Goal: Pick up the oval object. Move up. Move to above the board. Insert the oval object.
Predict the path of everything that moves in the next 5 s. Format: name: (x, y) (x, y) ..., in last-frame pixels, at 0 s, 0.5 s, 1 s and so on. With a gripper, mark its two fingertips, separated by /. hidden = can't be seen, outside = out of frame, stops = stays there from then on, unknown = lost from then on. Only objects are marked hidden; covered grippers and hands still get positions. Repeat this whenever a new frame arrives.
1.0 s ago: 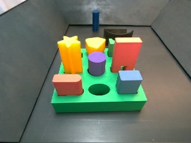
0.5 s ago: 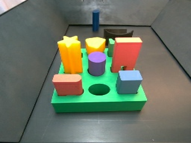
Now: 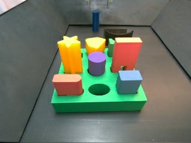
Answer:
dark blue oval peg: (96, 21) (96, 21) (96, 21) (96, 21) (97, 22) (95, 12) (93, 3) (91, 0) hidden hidden hidden
gripper: (108, 9)/(91, 8) (104, 17)/(89, 16) (99, 17)/(93, 16) (100, 17)/(93, 16) (101, 18)/(94, 18) (101, 9)/(94, 8) outside outside outside outside outside

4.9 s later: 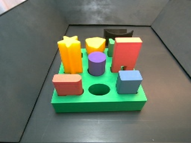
dark blue oval peg: hidden hidden hidden (91, 2) (99, 13) (103, 26) (100, 43) (98, 58) (97, 67) (101, 72) (97, 75)
gripper: outside outside outside outside outside (115, 17)/(97, 15) (111, 45)/(97, 39) (107, 60)/(96, 52) (103, 68)/(96, 58) (111, 74)/(105, 64) (101, 74)/(97, 63)

